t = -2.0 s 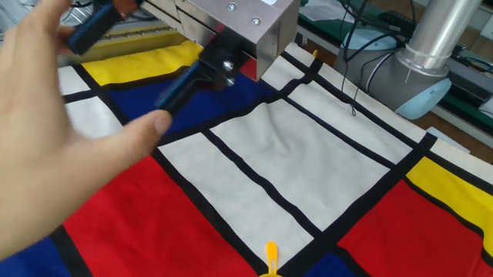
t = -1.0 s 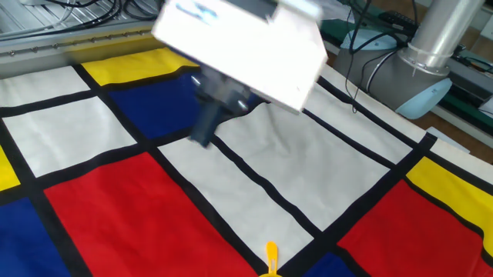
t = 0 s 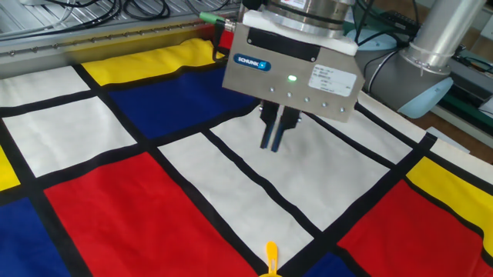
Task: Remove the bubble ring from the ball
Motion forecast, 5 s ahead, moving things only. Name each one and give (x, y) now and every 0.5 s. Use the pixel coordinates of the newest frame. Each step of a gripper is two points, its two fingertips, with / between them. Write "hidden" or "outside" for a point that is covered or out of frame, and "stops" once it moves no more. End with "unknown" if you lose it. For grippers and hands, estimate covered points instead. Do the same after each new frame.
robot gripper: (263, 148)/(274, 151) (259, 131)/(269, 135) (266, 135)/(276, 138) (263, 170)/(272, 173) (265, 203)/(275, 206) (268, 230)/(278, 233) (267, 246)/(277, 249) (265, 253)/(275, 256) (270, 254)/(280, 258) (272, 251)/(282, 254) (272, 245)/(281, 249)

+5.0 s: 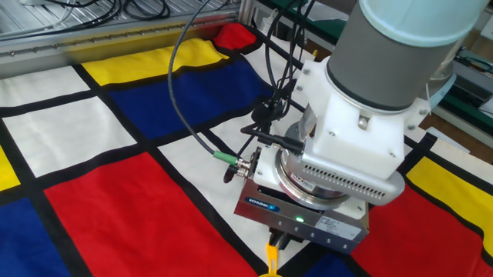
robot gripper: (272, 245)/(281, 249) (269, 255)/(286, 260) (268, 259)/(287, 266) (267, 262)/(286, 268) (267, 264)/(285, 269) (264, 264)/(283, 270) (263, 264)/(281, 270) (263, 264)/(281, 270) (264, 264)/(281, 269) stops

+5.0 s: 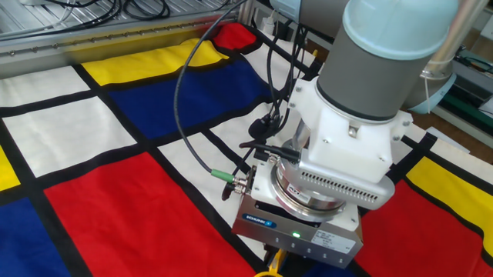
yellow bubble ring: (270, 274) (271, 275) (270, 274) (273, 272) (278, 272) (296, 275) (319, 275) (337, 275) (345, 275) (342, 266) (343, 250)
robot gripper: (267, 264)/(278, 268) (269, 265)/(280, 269) (267, 263)/(279, 267) (271, 257)/(283, 262) (277, 256)/(291, 261) (295, 264)/(310, 270) (318, 264)/(334, 270) (336, 265)/(352, 271) (344, 269)/(360, 274) (343, 250)/(357, 257) (344, 233)/(357, 239)

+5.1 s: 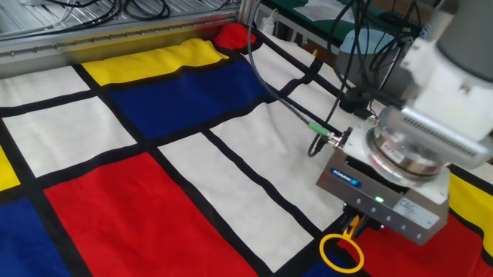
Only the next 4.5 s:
yellow bubble ring: (343, 247) (336, 244) (330, 245) (330, 250) stops
robot gripper: (344, 229)/(357, 235) (337, 226)/(349, 233) (331, 228)/(343, 234) (327, 233)/(344, 241) (325, 234)/(342, 242) (326, 232)/(344, 240) (305, 220)/(324, 230) (273, 205)/(292, 215) (257, 187)/(274, 195) (258, 184)/(274, 192)

